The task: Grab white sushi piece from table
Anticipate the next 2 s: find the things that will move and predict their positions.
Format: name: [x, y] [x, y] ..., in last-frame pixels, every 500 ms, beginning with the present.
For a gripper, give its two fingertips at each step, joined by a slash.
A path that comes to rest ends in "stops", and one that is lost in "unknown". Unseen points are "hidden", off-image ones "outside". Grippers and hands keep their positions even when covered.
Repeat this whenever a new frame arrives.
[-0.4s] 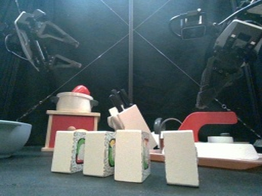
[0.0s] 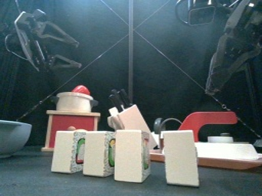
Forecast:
right gripper: [210, 92]/[209, 94] [212, 74]/[207, 86] [187, 88]/[185, 107] [183, 136]/[178, 138] [184, 165]/[177, 158]

